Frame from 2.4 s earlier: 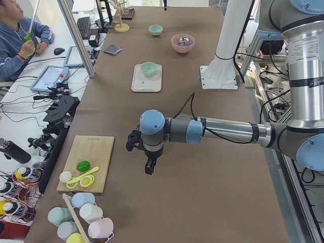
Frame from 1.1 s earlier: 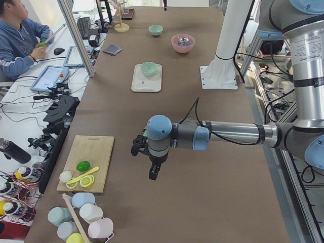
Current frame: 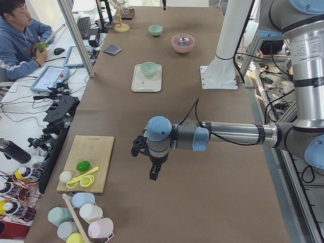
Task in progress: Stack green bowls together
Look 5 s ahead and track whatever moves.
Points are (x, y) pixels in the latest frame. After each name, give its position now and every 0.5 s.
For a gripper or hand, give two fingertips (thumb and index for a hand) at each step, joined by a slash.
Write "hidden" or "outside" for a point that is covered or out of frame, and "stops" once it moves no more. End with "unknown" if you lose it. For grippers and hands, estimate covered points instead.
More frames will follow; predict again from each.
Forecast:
green bowl: (155, 30) (155, 30) (155, 30) (155, 31) (154, 31) (153, 36) (152, 42) (151, 48) (154, 55) (152, 58) (149, 61)
hand on the left: (40, 49)/(45, 49) (40, 49)/(45, 49) (40, 49)/(45, 49) (36, 44)/(41, 44) (29, 35)/(34, 34) (24, 31)/(29, 29) (19, 29)/(25, 26) (14, 27)/(20, 23) stops
robot's left gripper: (156, 177)/(162, 160) (156, 177)/(161, 160) (157, 177)/(162, 159) (158, 175)/(163, 158) (159, 174)/(163, 156) (158, 161)/(160, 145) (159, 150)/(159, 137) (158, 149)/(158, 138) (156, 148)/(156, 139) (155, 142)/(155, 141) (154, 138)/(154, 137)
robot's right gripper: (165, 11)/(165, 7) (162, 18)/(160, 14) (157, 26)/(156, 22) (154, 29)/(154, 25) (155, 29)/(155, 28) (153, 30)/(153, 30) (154, 40)/(154, 40) (155, 47)/(155, 47) (157, 53)/(157, 53) (158, 58)/(158, 58) (153, 59)/(154, 59)

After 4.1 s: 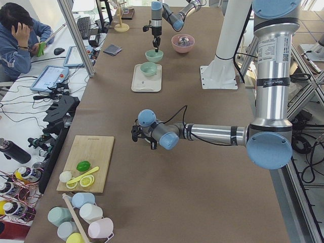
green bowl: (154, 56) (151, 59) (149, 61) (147, 63) (149, 66) (149, 66) (149, 66) (149, 66) (149, 66) (149, 66) hidden
green bowl: (152, 135) (152, 133) (151, 130) (150, 124) (148, 100) (149, 86) (150, 72) (151, 62) (149, 63) (148, 64) hidden
hand on the left: (13, 27)/(19, 23) (13, 28)/(19, 23) (12, 28)/(18, 23) (12, 28)/(18, 23) (13, 28)/(19, 23) (17, 29)/(22, 23) (21, 29)/(26, 23) (25, 29)/(29, 23) (29, 30)/(34, 26) (34, 32)/(38, 32) (39, 37)/(44, 44)
robot's left gripper: (156, 147)/(156, 140) (155, 141)/(155, 141) (154, 138)/(154, 137) (154, 136)/(154, 136) (153, 108)/(153, 107) (155, 75)/(155, 75) (155, 67)/(155, 66) (154, 65)/(154, 65) (150, 67)/(150, 66) (150, 71)/(148, 66) (151, 82)/(148, 72)
robot's right gripper: (157, 54)/(157, 53) (157, 59)/(157, 58) (153, 59)/(153, 59) (151, 60)/(151, 60) (151, 47)/(155, 45) (151, 28)/(155, 27) (156, 21)/(158, 20) (156, 20)/(159, 18) stops

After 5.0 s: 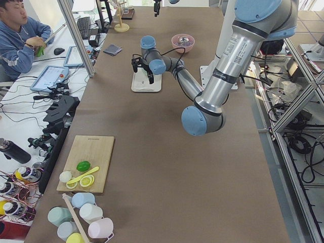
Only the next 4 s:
robot's left gripper: (151, 84)/(149, 74) (151, 115)/(155, 103) (158, 161)/(166, 147) (164, 183)/(170, 166) (165, 184)/(170, 165) (167, 183)/(171, 165) (167, 183)/(171, 165) (166, 182)/(170, 164) (163, 181)/(168, 163)
robot's right gripper: (156, 18)/(158, 16) (159, 13)/(159, 10) (163, 8)/(162, 5) (165, 8)/(164, 4) (167, 8)/(166, 4) stops

